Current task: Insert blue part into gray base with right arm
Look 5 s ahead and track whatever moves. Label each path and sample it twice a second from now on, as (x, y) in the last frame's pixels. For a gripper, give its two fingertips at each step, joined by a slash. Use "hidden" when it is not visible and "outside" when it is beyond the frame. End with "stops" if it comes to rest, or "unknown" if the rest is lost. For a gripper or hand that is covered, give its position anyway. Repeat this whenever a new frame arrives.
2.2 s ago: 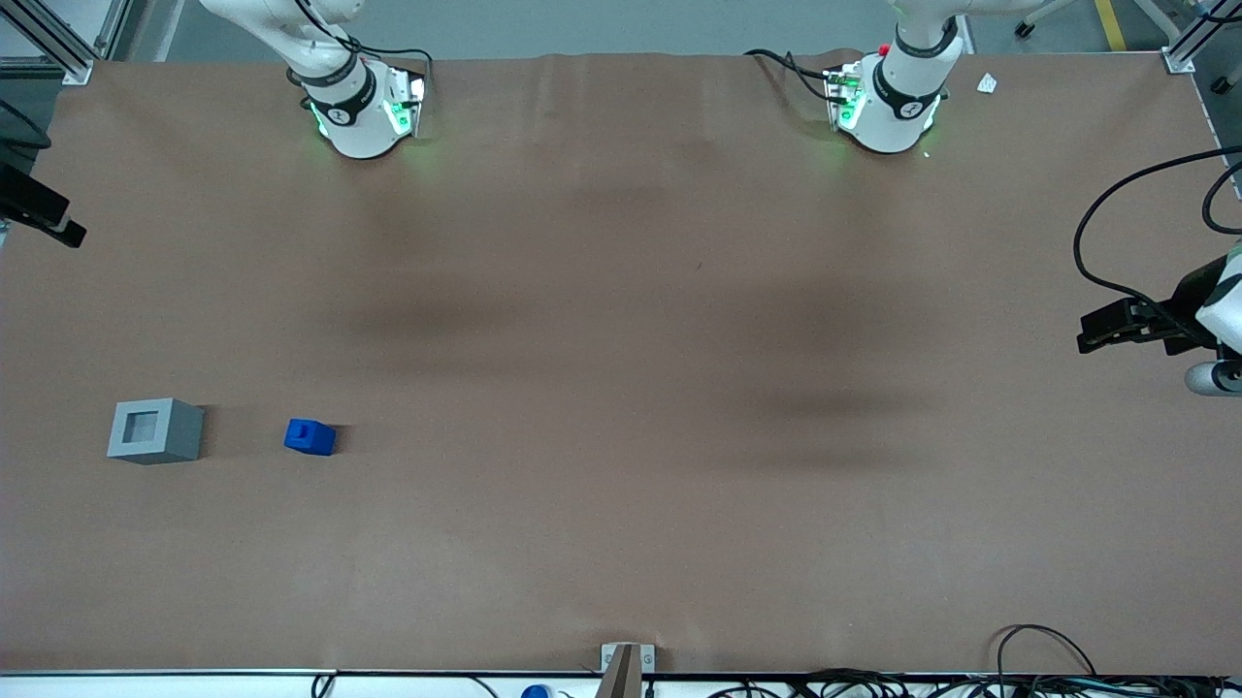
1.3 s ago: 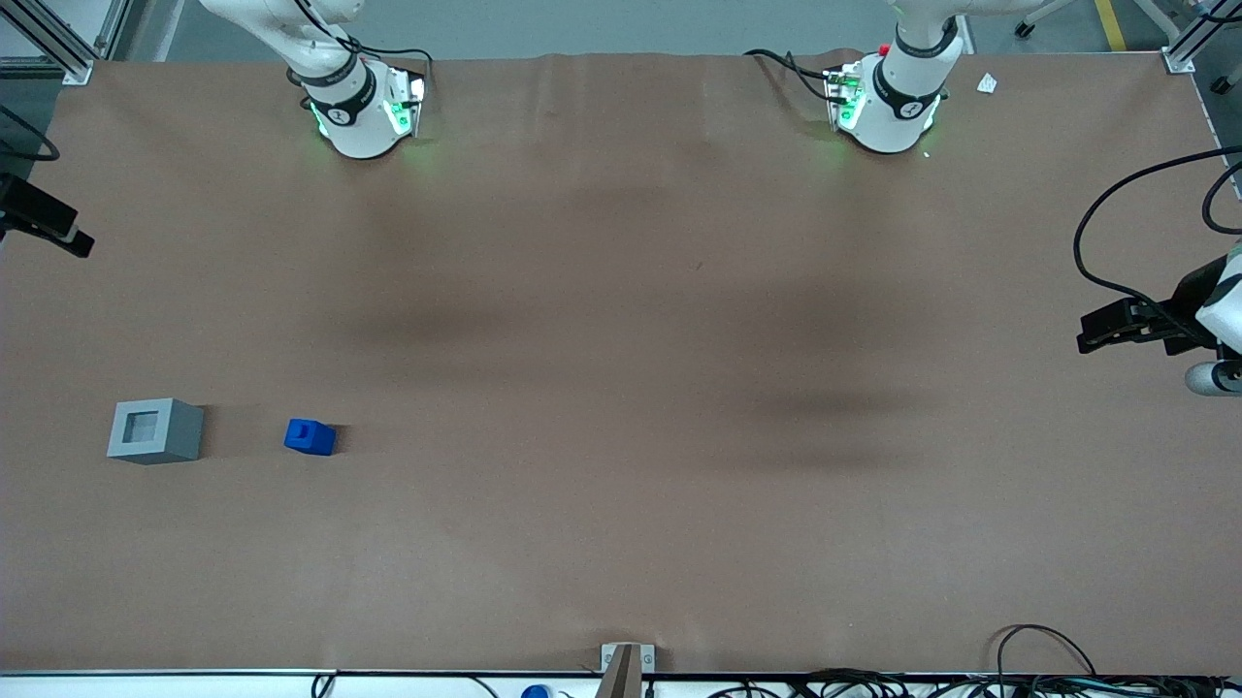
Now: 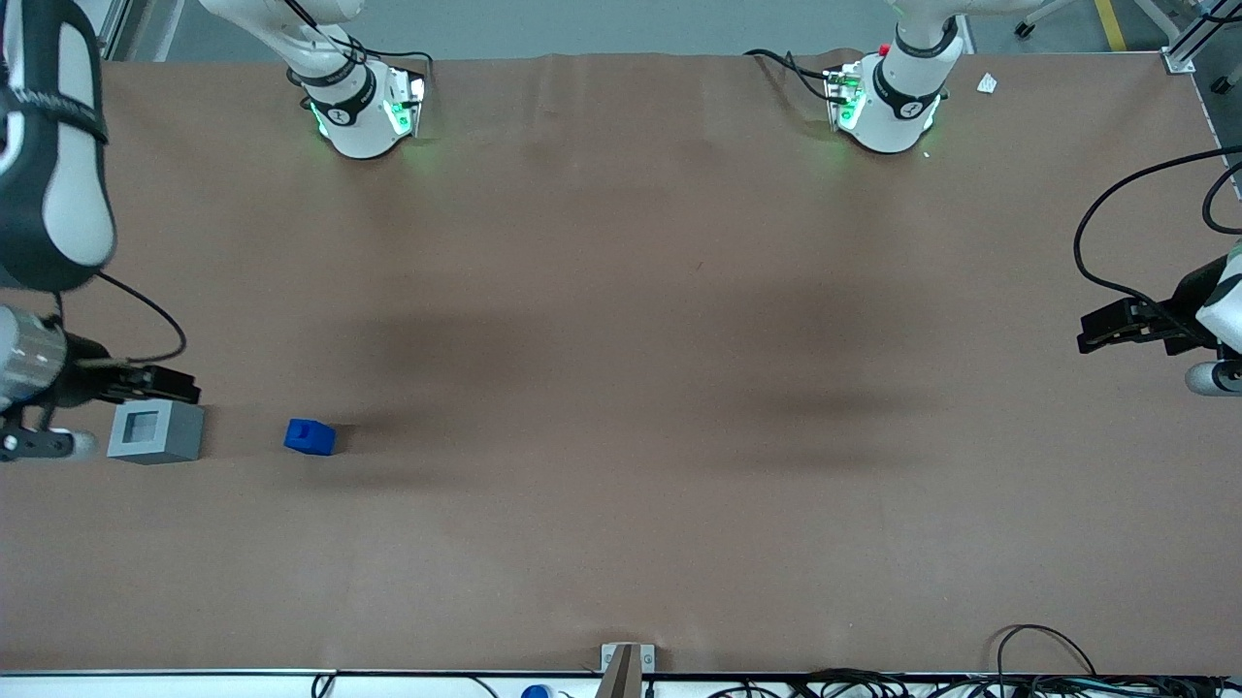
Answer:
gripper: (130, 397)/(196, 397) (177, 432)/(239, 432) (207, 449)/(265, 450) (222, 463)/(278, 464) (248, 455)/(301, 457) (281, 445)/(330, 451) (269, 438)/(318, 445) (286, 429)/(333, 434) (286, 433)/(322, 436) stops

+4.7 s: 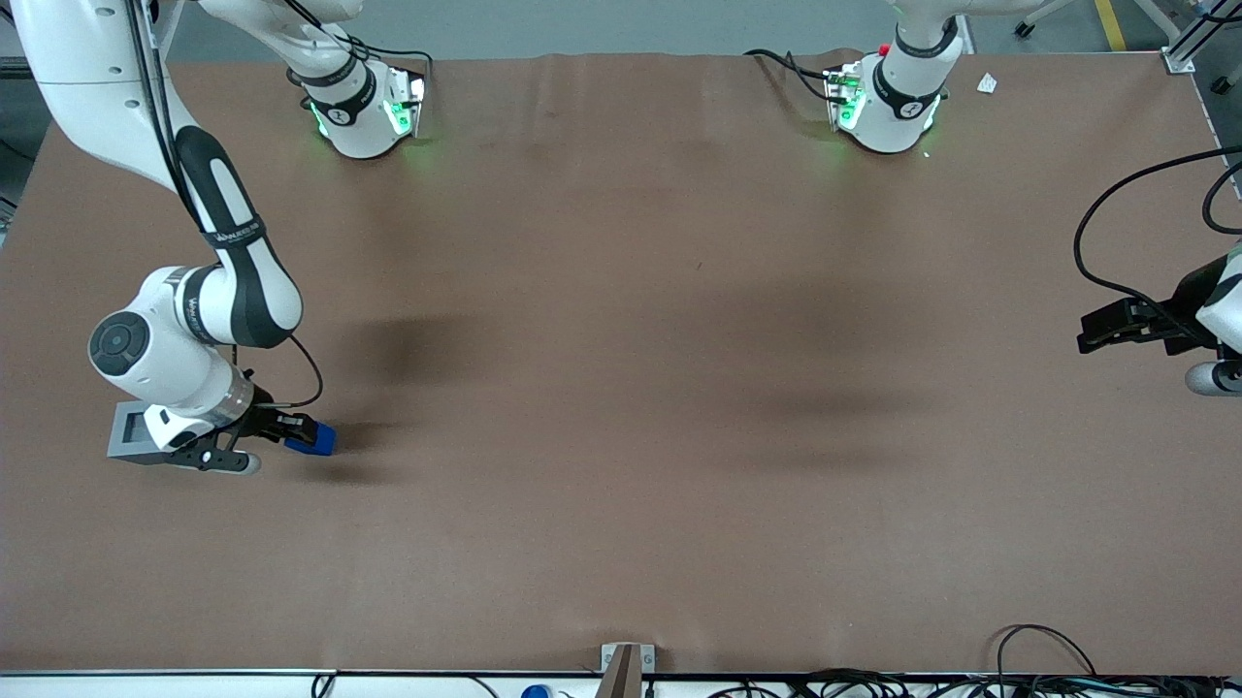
blue part: (309, 438) (309, 438) (307, 438) (291, 438) (203, 432) (128, 423) stops
gripper: (280, 438)/(313, 441) (282, 437)/(315, 440) (291, 439)/(319, 441) (283, 440)/(310, 442) (170, 442)/(201, 439) (101, 428)/(132, 426) (97, 424)/(128, 422) (107, 422)/(137, 421) (102, 422)/(132, 421) stops

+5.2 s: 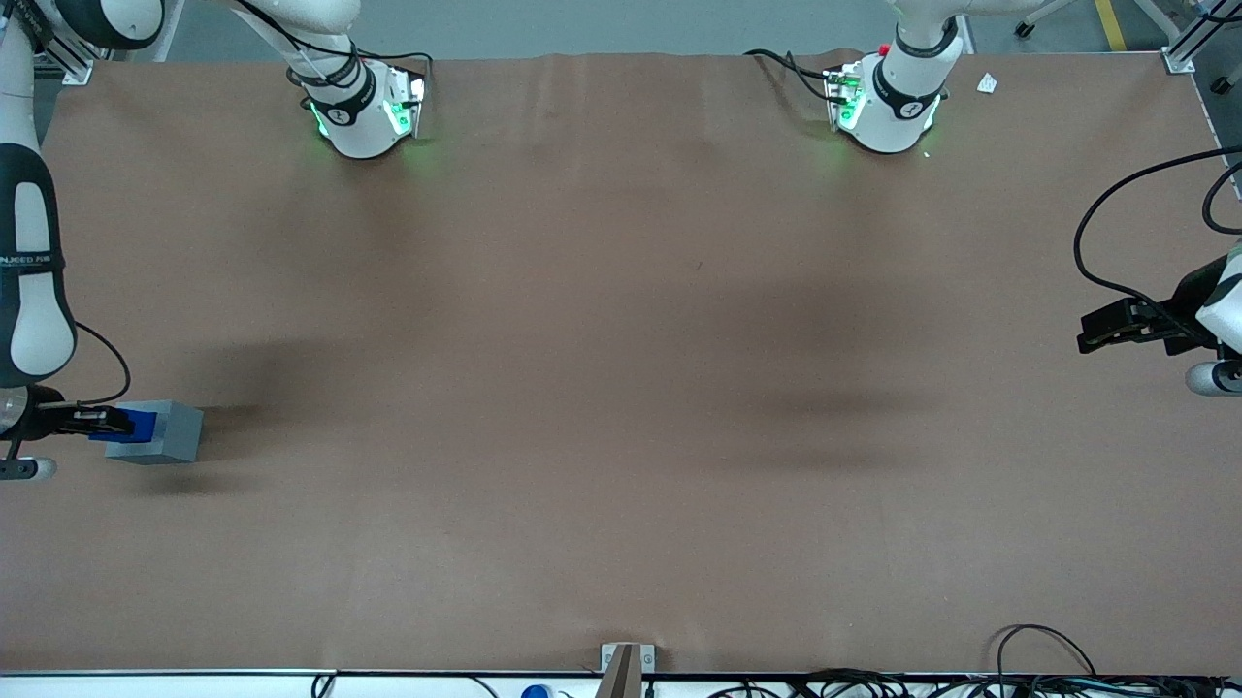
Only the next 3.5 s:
gripper: (102, 431)/(132, 430) (101, 438)/(131, 436) (102, 439)/(133, 437) (86, 441)/(138, 439) (67, 446)/(126, 442) (25, 387)/(96, 383) (48, 288)/(128, 286) (78, 229)/(159, 234)

